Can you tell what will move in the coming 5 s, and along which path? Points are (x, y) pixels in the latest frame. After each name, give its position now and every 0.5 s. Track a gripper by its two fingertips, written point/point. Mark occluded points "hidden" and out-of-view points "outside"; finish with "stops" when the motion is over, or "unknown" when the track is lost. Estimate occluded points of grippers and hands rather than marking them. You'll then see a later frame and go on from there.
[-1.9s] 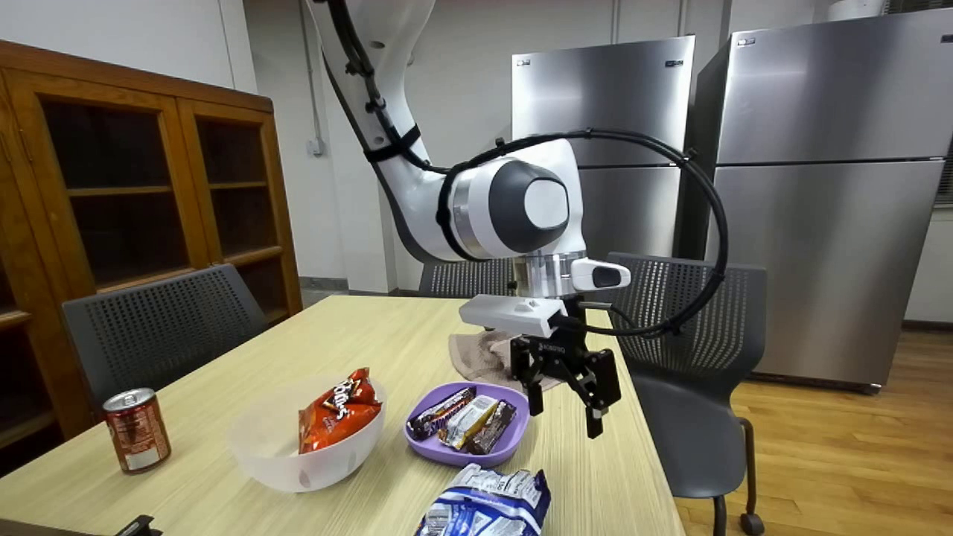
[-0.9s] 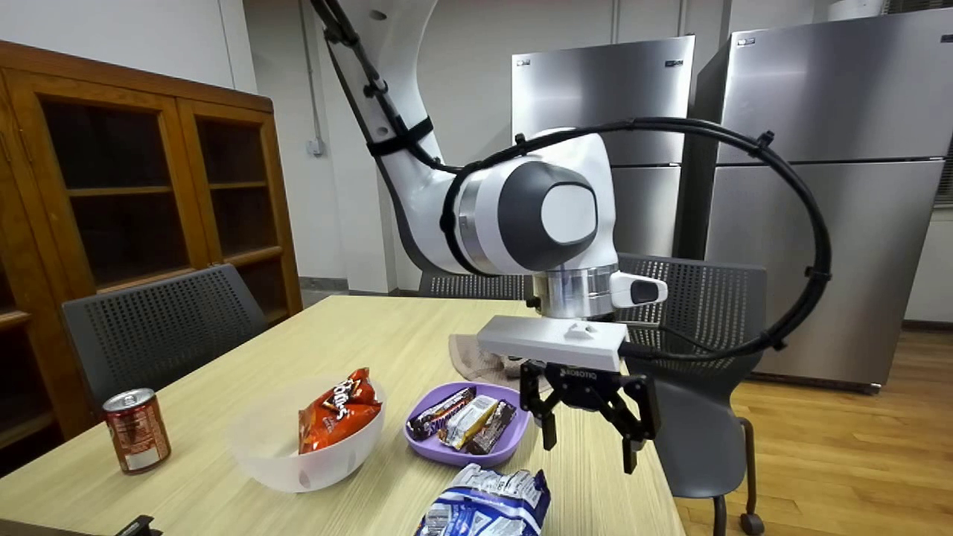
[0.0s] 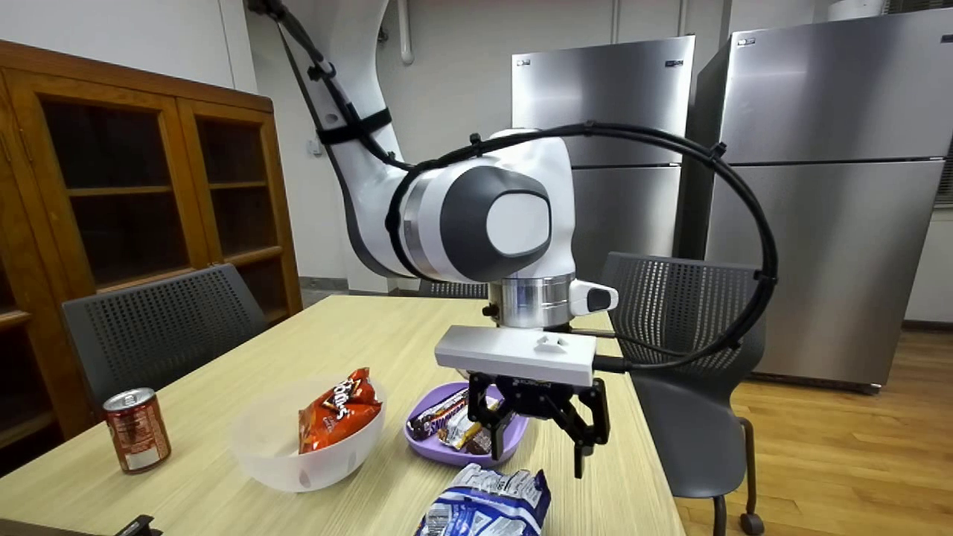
blue and white snack bag: (484, 512) (484, 512) (484, 512) (482, 511) (480, 510) (480, 507) (488, 497) (497, 487) (503, 453) (487, 409) (451, 378)
gripper: (577, 472)/(501, 460) (561, 484)/(486, 465) (573, 512)/(494, 487) (558, 520)/(482, 493) (551, 526)/(482, 499) (529, 523)/(502, 512) (518, 517)/(517, 517) (531, 491)/(530, 491) (539, 448)/(538, 447) (522, 400)/(521, 400) (481, 371)/(480, 371)

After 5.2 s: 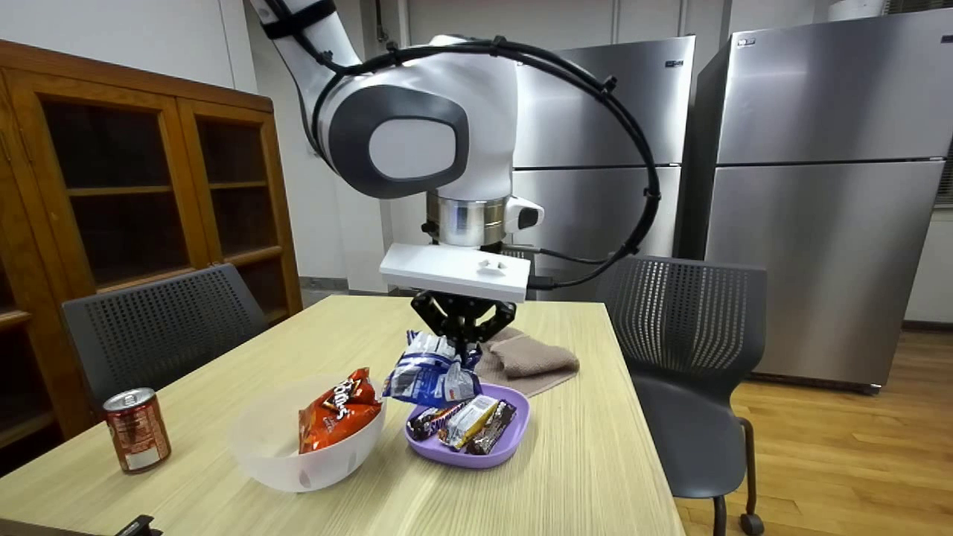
blue and white snack bag: (432, 371) (382, 368) (332, 368) (292, 379) (274, 390) (274, 402) (277, 411) (280, 420) stops
gripper: (463, 362)/(462, 362) (415, 347)/(414, 347) (361, 355)/(360, 355) (325, 360)/(324, 360) (304, 371)/(303, 371) (307, 383)/(306, 383) (313, 386)/(303, 387) (338, 377)/(288, 382) (372, 370)/(302, 376) (417, 363)/(348, 370) (466, 344)/(397, 353)

